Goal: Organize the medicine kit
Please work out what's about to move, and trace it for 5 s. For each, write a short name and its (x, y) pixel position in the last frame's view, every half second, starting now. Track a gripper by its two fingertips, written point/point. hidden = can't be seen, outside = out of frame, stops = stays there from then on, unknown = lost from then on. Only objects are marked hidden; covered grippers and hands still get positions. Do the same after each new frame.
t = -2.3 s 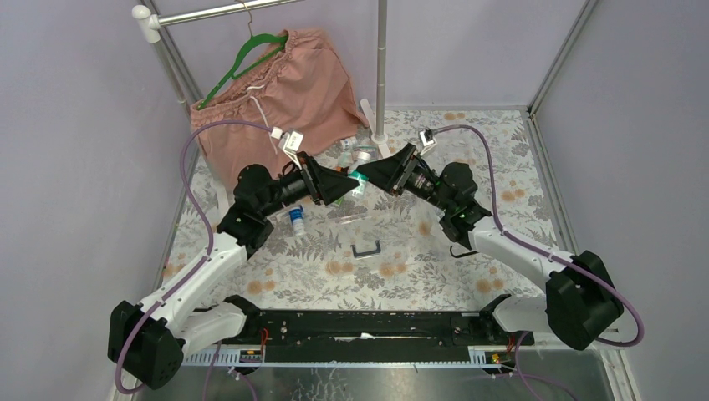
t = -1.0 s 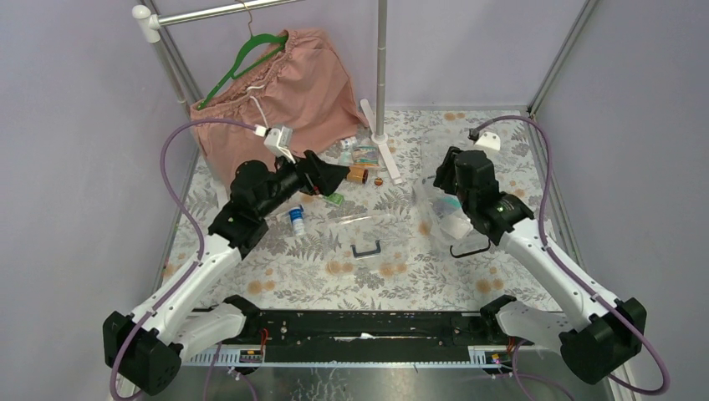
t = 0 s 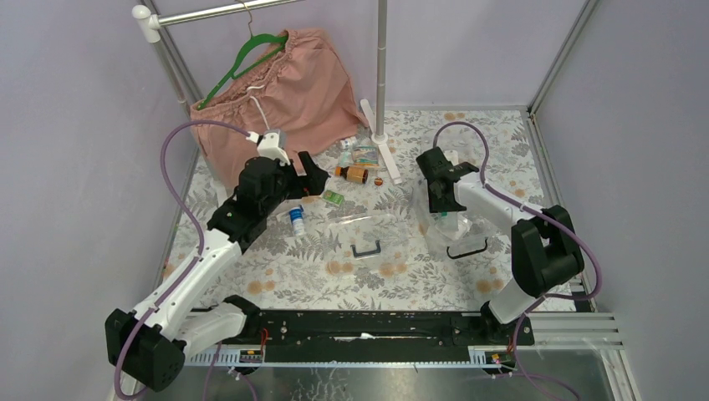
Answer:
amber bottle with orange cap: (352, 174) (352, 174) (352, 174) (352, 174) (352, 174) (351, 175) (350, 177) (354, 179) (425, 151) (448, 185) (448, 205)
robot's left gripper: (298, 175)/(326, 173) (292, 175)/(320, 170) (275, 170)/(303, 162) (269, 191)/(297, 184) stops
robot's right gripper: (442, 209)/(458, 208) (443, 193)/(467, 193) (369, 173)/(387, 166) (351, 181)/(363, 167) (353, 178)/(363, 162) (355, 185)/(364, 171) (353, 190)/(359, 180) (356, 191)/(364, 184) (421, 164)/(433, 164) (446, 196)/(459, 199) (443, 214)/(456, 216)

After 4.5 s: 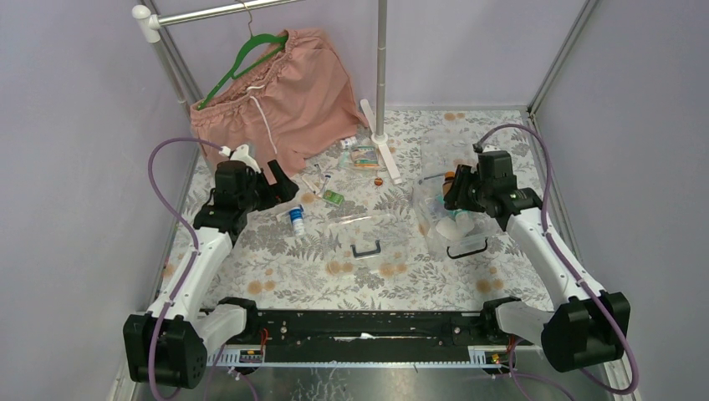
amber bottle with orange cap: (450, 187) (448, 206) (448, 214) (449, 220) (449, 220) (449, 220) hidden hidden hidden (449, 220) (449, 220)
small green box: (333, 198) (333, 198) (333, 198) (333, 198) (333, 198) (333, 198) hidden hidden hidden hidden (452, 213)
robot's right gripper: (446, 198)/(460, 200) (443, 215)/(456, 217) (447, 199)/(466, 201) (368, 187)/(387, 176) (327, 192)/(343, 174) (325, 204)/(337, 185) (328, 205)/(336, 191) (330, 202)/(336, 194) (341, 195)/(347, 188) (405, 176)/(414, 173) (451, 198)/(461, 197)

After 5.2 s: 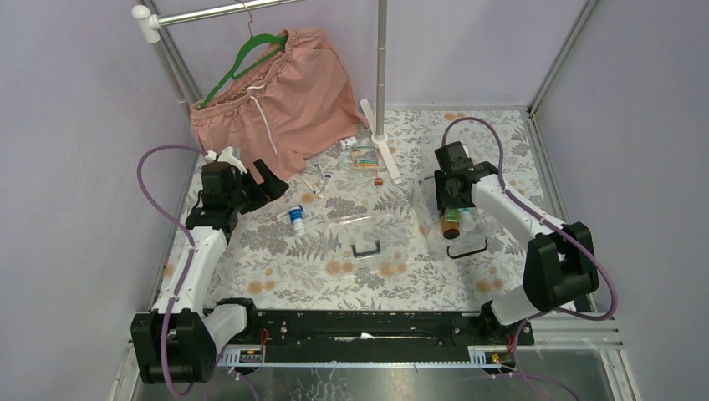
robot's left gripper: (264, 195)/(287, 184) (276, 197)/(300, 189) (325, 193)/(350, 186) (340, 169)/(362, 161) (345, 164)/(364, 157) (344, 160)/(357, 154) (356, 160)/(356, 160) (355, 149)/(355, 149) (358, 157)/(358, 157) (349, 166)/(349, 166) (326, 173)/(326, 173)
robot's right gripper: (446, 206)/(462, 205) (441, 192)/(463, 191) (425, 187)/(447, 188) (424, 185)/(445, 188) (425, 187)/(446, 190) (425, 188)/(445, 191) (427, 190)/(448, 193) (428, 191)/(450, 193) (418, 173)/(437, 177) (404, 189)/(423, 193) (377, 234)/(398, 238)

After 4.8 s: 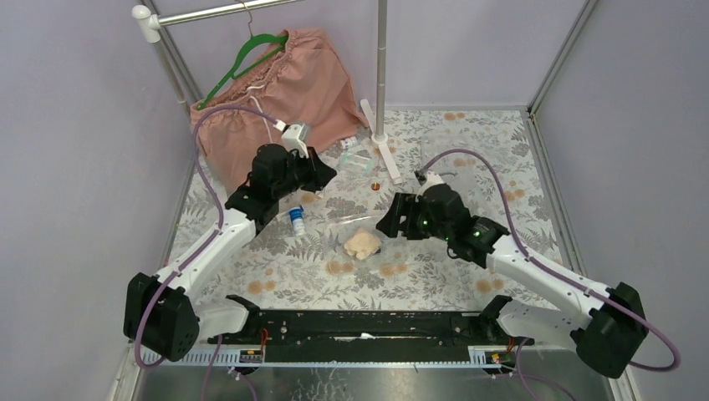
robot's left gripper: (335, 171)/(336, 171) (326, 175)/(326, 175) (337, 167)/(337, 167) (327, 147)/(327, 147) (319, 153)/(320, 147) (318, 160)/(320, 154) (317, 161)/(319, 155) (310, 162)/(315, 155) (309, 173)/(319, 162) stops
robot's right gripper: (378, 225)/(399, 225) (374, 232)/(395, 241) (371, 229)/(392, 242) (368, 225)/(388, 240) (367, 230)/(385, 242) (368, 236)/(380, 244) (375, 238)/(375, 238) (381, 221)/(381, 221) (377, 213)/(394, 219) (367, 233)/(389, 242) (369, 235)/(379, 239)

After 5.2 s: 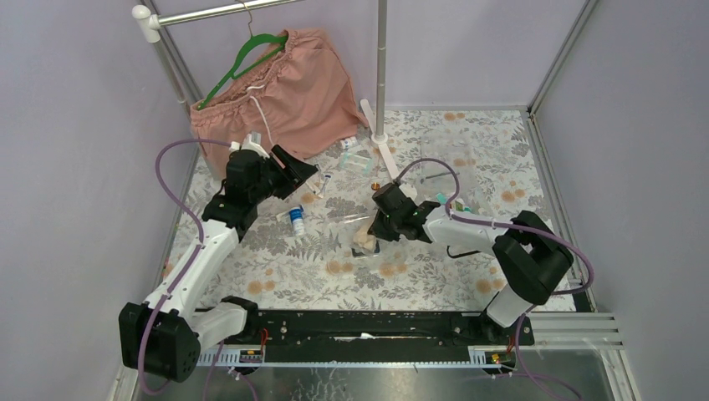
clear bag of beige gloves: (366, 237) (415, 208) (454, 191) (443, 210) (438, 202) stops
robot's left gripper: (305, 178)/(316, 168) (299, 178)/(312, 167) (299, 179)/(314, 169) (299, 180)/(314, 170) (300, 181)/(315, 171) (296, 180)/(313, 172) (298, 166)/(316, 159) (340, 169)/(360, 168) (326, 173)/(347, 173) (304, 180)/(326, 177) (290, 193)/(312, 185)
robot's right gripper: (370, 230)/(374, 232) (410, 189)/(413, 190) (459, 185)/(462, 186) (444, 190)/(465, 196) (446, 191)/(456, 194) (436, 173)/(455, 177) (421, 177)/(441, 181) (418, 180)/(438, 183) (422, 183)/(443, 187) (416, 188)/(438, 190) (419, 194)/(441, 197)

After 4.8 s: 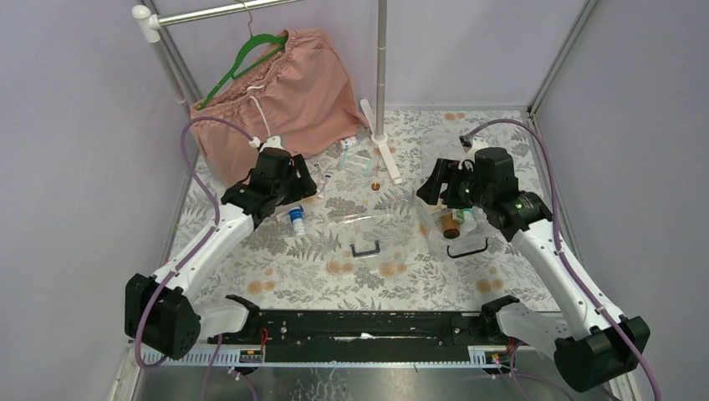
white bottle with green label: (466, 216) (466, 216) (466, 216) (467, 216) (484, 218) (490, 218) (490, 218) (490, 218) hidden (490, 218) hidden
amber bottle with orange cap: (449, 220) (449, 220) (449, 220) (450, 220) (466, 218) stops
small green box: (459, 212) (459, 212) (459, 212) (460, 212) (477, 212) (483, 212) (483, 212) hidden hidden (483, 212) hidden
clear bag of beige gloves: (438, 202) (438, 202) (438, 202) (439, 201) (459, 197) (465, 196) stops
clear plastic kit box with black handle: (451, 215) (451, 215) (451, 215) (453, 214) (471, 213) stops
robot's left gripper: (292, 192)/(314, 185) (290, 194)/(312, 188) (286, 196)/(309, 192) (276, 192)/(300, 189) (277, 194)/(301, 191) (278, 182)/(302, 178) (275, 183)/(299, 178) (277, 185)/(301, 180) (275, 190)/(299, 185) stops
robot's right gripper: (418, 192)/(440, 194) (402, 197)/(425, 198) (392, 196)/(415, 196) (392, 182)/(416, 183) (420, 188)/(446, 191) (434, 168)/(460, 174) (393, 180)/(415, 183) (381, 214)/(403, 212) (392, 217)/(415, 215) (410, 177)/(434, 180) (417, 150)/(439, 153)

